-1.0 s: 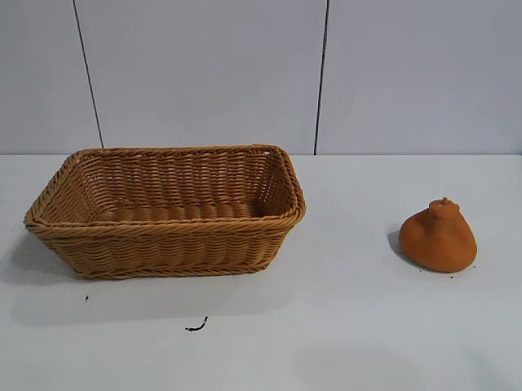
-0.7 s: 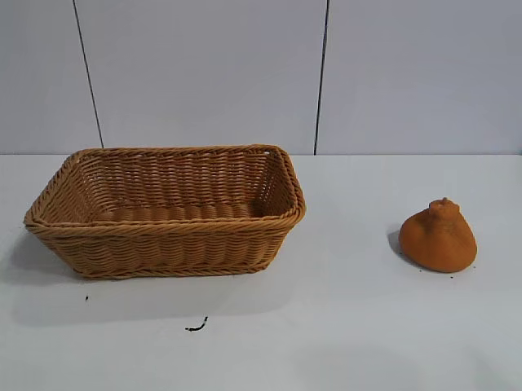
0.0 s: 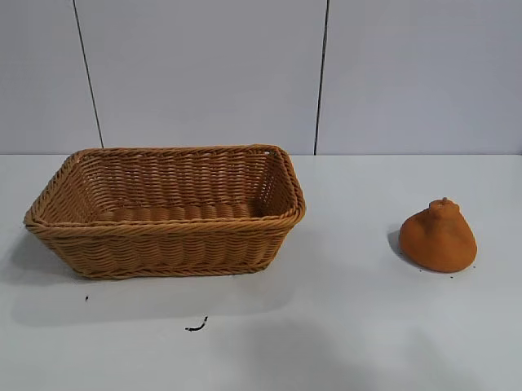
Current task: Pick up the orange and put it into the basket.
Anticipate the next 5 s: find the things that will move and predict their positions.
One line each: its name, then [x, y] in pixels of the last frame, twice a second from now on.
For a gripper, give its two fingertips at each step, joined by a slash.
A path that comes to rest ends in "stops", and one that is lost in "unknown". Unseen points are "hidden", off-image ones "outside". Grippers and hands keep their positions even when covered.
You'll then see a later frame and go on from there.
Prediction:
soft pear-shaped orange: [438, 237] [438, 237] [438, 237] [439, 236] [438, 212] [393, 116] [229, 105] [191, 193] [197, 212] stops
black robot gripper: outside [438, 96]/[520, 105] [418, 166]/[495, 174] [407, 226]/[473, 230] [427, 208]/[458, 191] [383, 113]/[416, 94] [220, 101]/[252, 86] [182, 188]/[211, 173] [162, 159]/[237, 149] [277, 86]/[346, 85] [378, 78]/[446, 85]

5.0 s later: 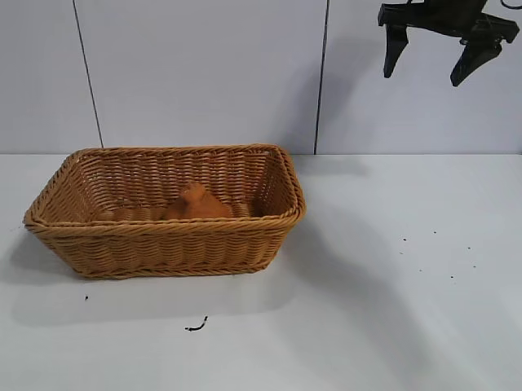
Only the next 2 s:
black robot gripper: [387, 77]/[454, 86] [447, 88]/[520, 96] outside outside outside

